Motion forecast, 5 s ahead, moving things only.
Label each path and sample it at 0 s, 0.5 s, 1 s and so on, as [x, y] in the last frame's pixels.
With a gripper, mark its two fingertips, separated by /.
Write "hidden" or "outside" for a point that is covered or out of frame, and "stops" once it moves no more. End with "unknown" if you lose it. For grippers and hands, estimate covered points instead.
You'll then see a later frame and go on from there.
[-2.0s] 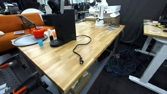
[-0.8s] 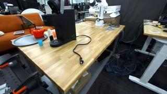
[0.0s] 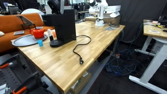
robot gripper: outside outside outside outside [15, 21]/[26, 22] [15, 22]/[26, 23] [16, 23]/[26, 24] [16, 22]/[27, 24] [17, 21]/[27, 23] [17, 20]/[28, 23] [20, 26]/[30, 28]

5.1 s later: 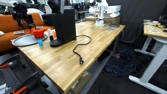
robot gripper: [20, 26]/[30, 29] [22, 29]/[32, 32] [23, 31]/[33, 34] [24, 32]/[33, 35] [27, 35]/[36, 38] [31, 38]/[39, 40] [31, 38]/[39, 41] [31, 39]/[40, 41] [32, 39]/[40, 42] [33, 40]/[40, 42] [35, 42]/[40, 43]

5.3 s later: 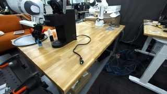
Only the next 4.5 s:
small blue cup: [39, 43] [39, 40] [31, 38] [23, 36] [18, 35] [20, 35] [21, 37] [21, 38] [22, 40] [22, 41]
robot gripper: [36, 42]/[40, 43] [36, 40]/[39, 41] [28, 38]/[33, 39] [20, 36]/[25, 37] [15, 35]/[20, 35] [16, 36]/[22, 36] [17, 37]/[23, 38] [18, 38]/[23, 39] [16, 37]/[25, 38] [15, 36]/[26, 37]

